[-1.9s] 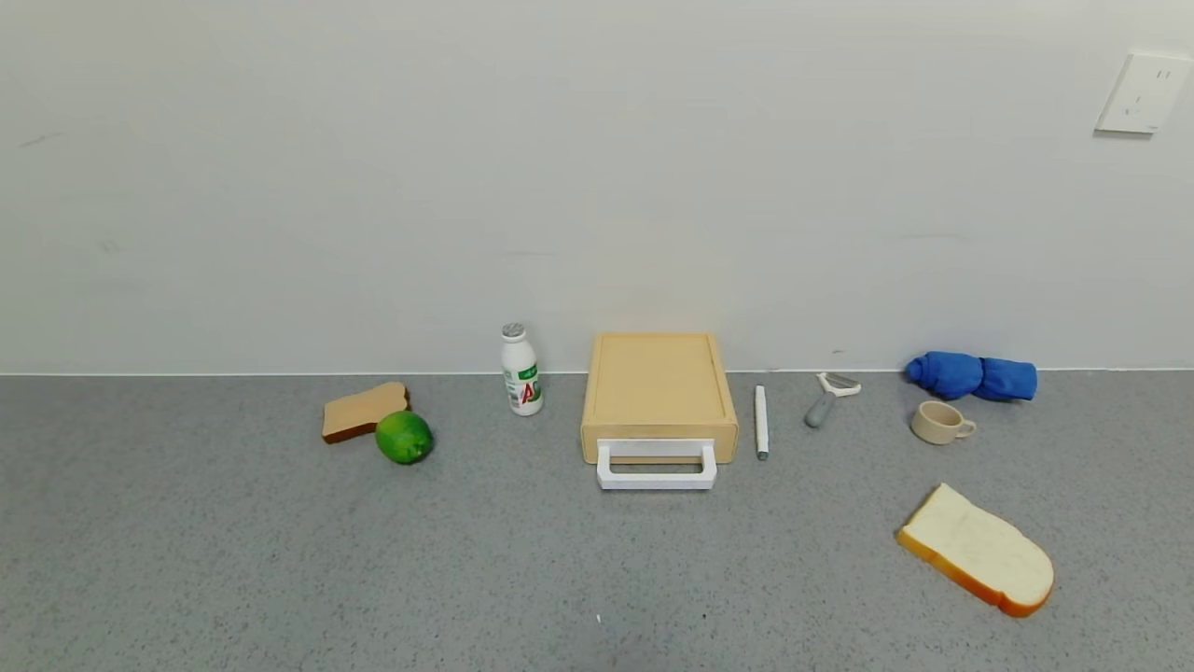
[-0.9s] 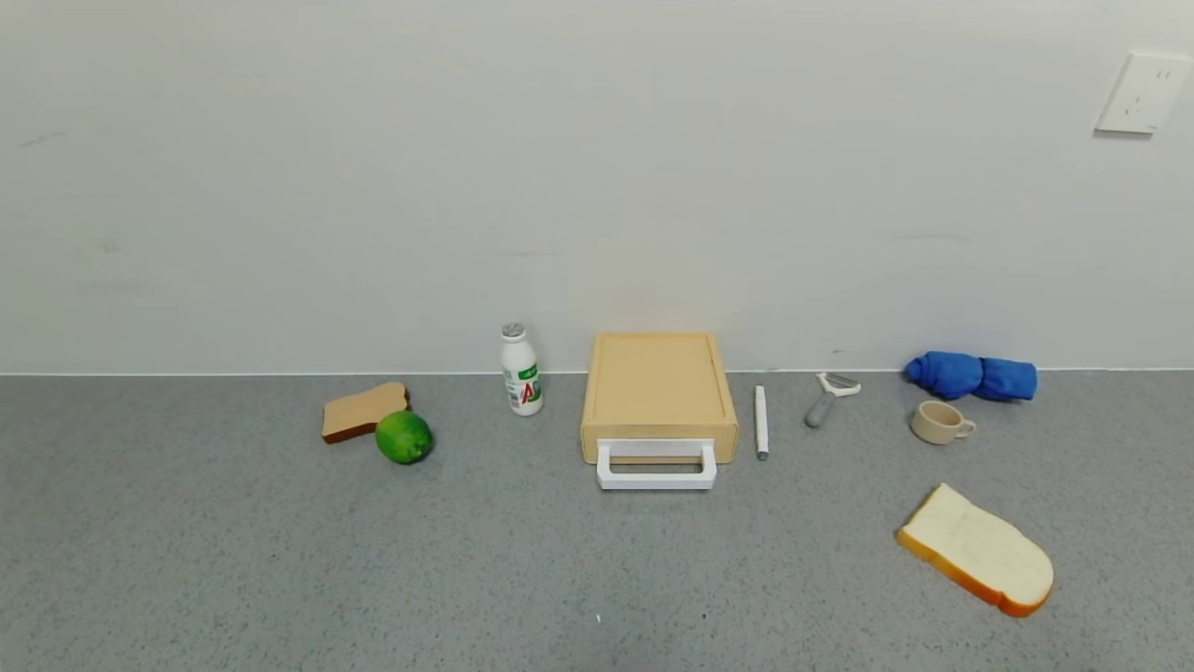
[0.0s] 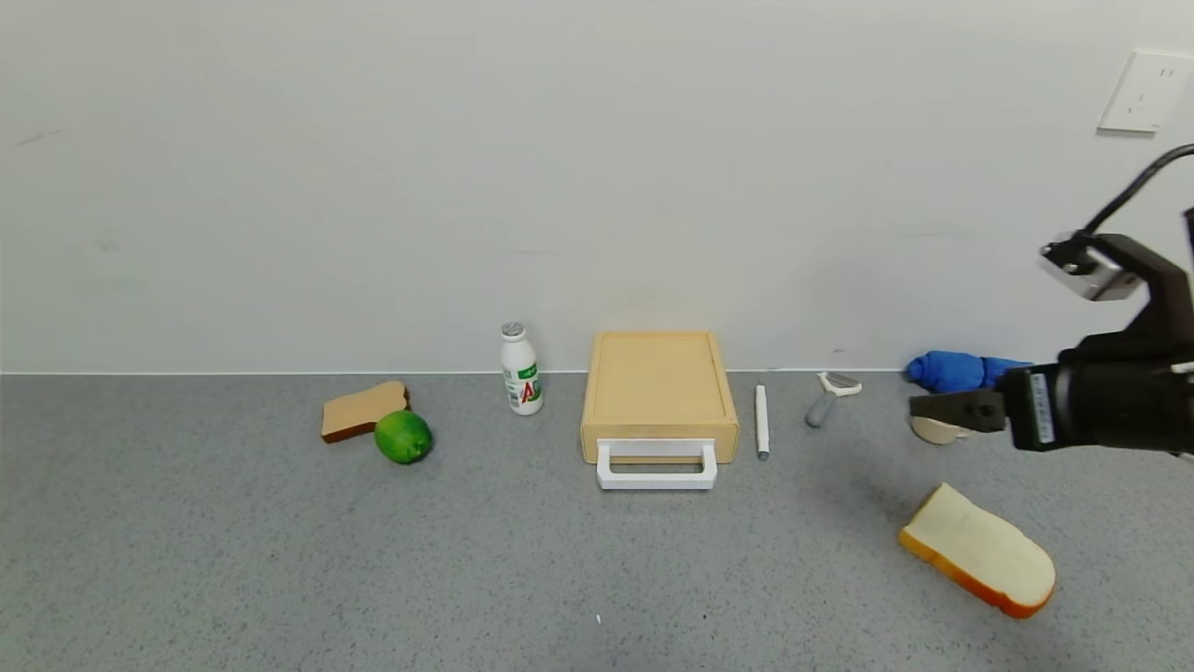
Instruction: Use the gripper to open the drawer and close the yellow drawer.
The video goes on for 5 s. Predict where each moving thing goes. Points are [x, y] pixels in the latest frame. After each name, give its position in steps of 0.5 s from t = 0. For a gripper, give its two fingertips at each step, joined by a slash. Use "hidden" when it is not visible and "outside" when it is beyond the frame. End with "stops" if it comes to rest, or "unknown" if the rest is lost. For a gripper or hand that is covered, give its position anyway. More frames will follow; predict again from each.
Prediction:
yellow drawer with white handle: [659, 407] [659, 407] [659, 407] [659, 407] [659, 407] [659, 407] [659, 407] [659, 419] [660, 430] [662, 446] [664, 469]
robot's right gripper: [922, 410]/[1011, 399] [762, 414]/[842, 403] [687, 444]/[766, 436] [666, 454]/[744, 455] [662, 456]/[739, 462] [659, 458]/[733, 467] [661, 464]/[735, 469] [658, 486]/[733, 487] [666, 506]/[745, 504] [673, 533]/[755, 529] [672, 559]/[758, 551]

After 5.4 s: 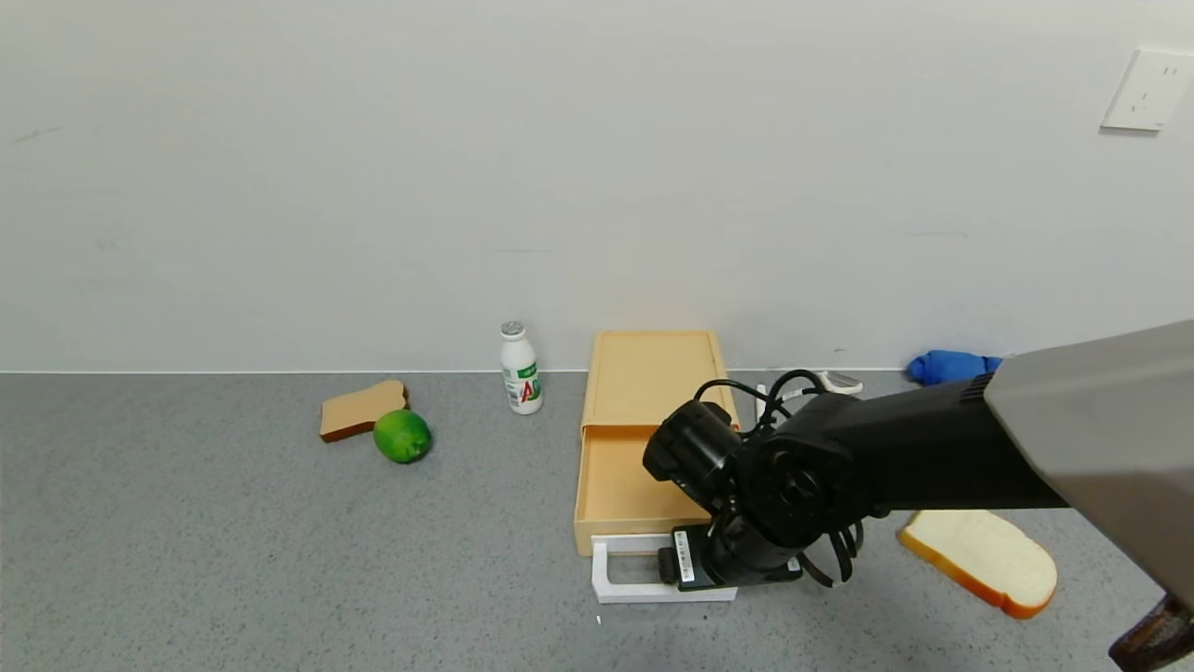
robot's right gripper: [673, 582]/[762, 571] [670, 590]/[762, 578] [677, 551]/[774, 537] [737, 438]/[824, 433] [844, 371]/[913, 389] [858, 365]/[926, 385] [822, 385]/[897, 396] [693, 462]/[787, 450] [627, 534]/[724, 516] [624, 569]/[720, 555] [615, 574]/[709, 562]

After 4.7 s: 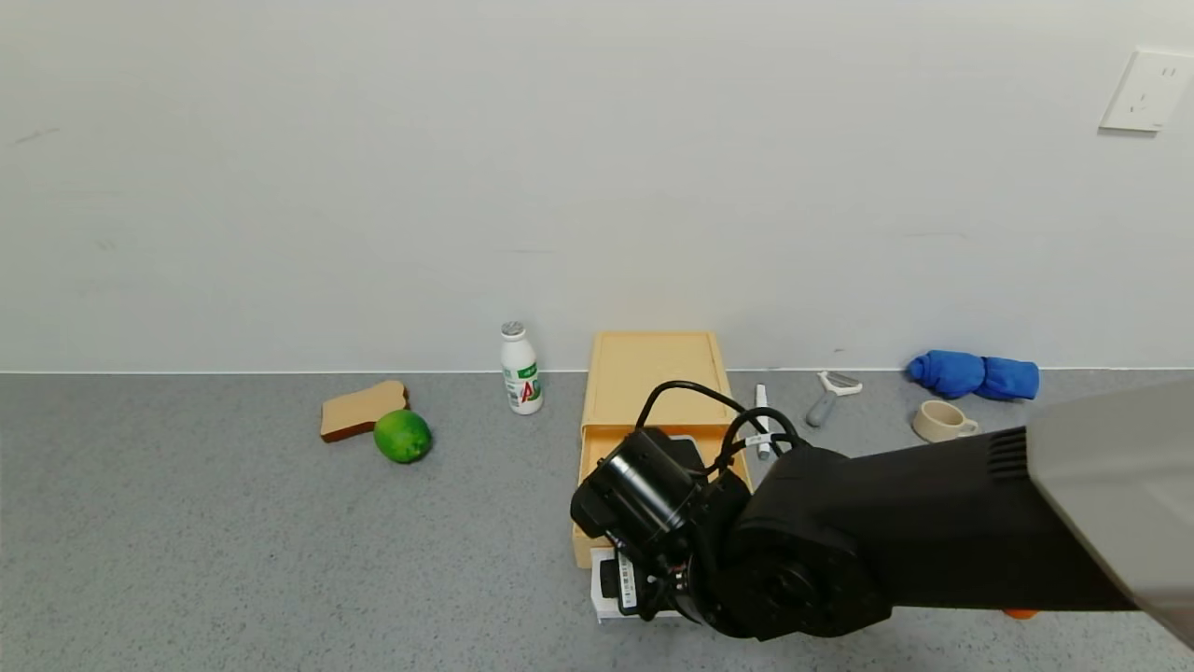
yellow drawer with white handle: [666, 498] [666, 498] [666, 493] [665, 481] [664, 469] [662, 451] [661, 434] [660, 420] [659, 411] stops
robot's right gripper: [620, 572]/[715, 559] [613, 570]/[707, 560] [611, 554]/[702, 546] [601, 540]/[691, 534] [592, 528]/[679, 523] [577, 508]/[662, 505] [577, 478]/[657, 475] [580, 466]/[657, 463] [583, 457]/[658, 452] [586, 447]/[660, 442] [584, 446]/[659, 439]

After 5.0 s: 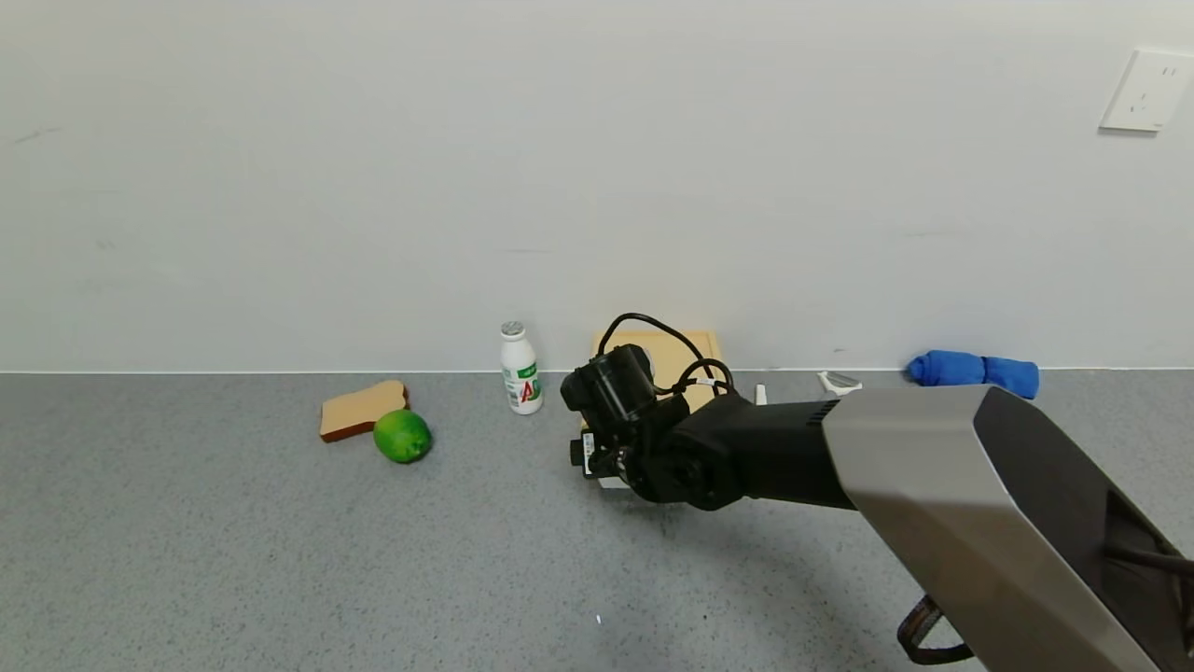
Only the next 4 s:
robot's right gripper: [584, 446]/[659, 439] [585, 445]/[670, 430] [695, 412]/[786, 392] [910, 409]/[992, 395] [1089, 465]/[1171, 445] outside outside outside outside

